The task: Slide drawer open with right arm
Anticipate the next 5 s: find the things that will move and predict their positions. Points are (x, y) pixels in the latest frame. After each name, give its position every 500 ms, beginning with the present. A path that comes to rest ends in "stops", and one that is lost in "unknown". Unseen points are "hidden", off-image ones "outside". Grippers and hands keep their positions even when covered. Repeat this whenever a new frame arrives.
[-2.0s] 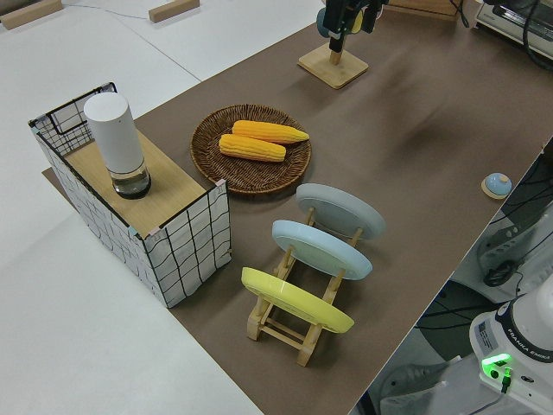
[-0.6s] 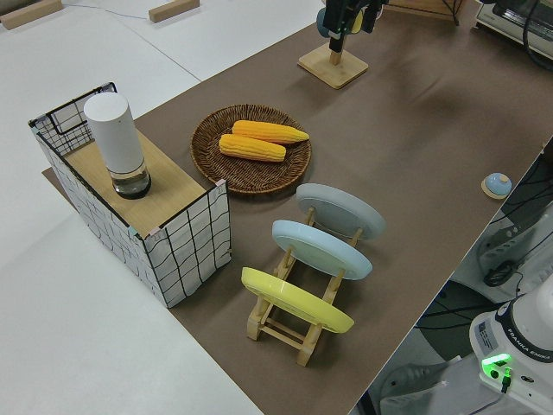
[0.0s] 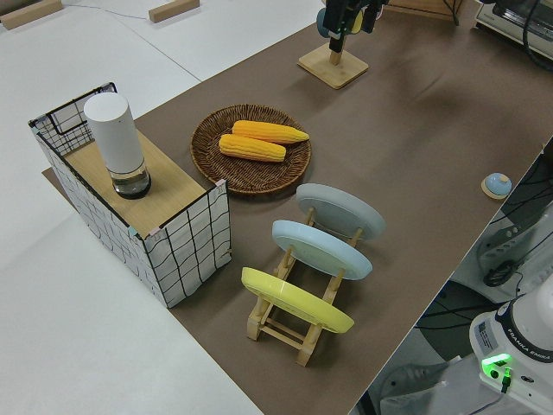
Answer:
wooden drawer: hidden hidden hidden hidden hidden hidden hidden (439, 1) (444, 1) (450, 2) (451, 2)

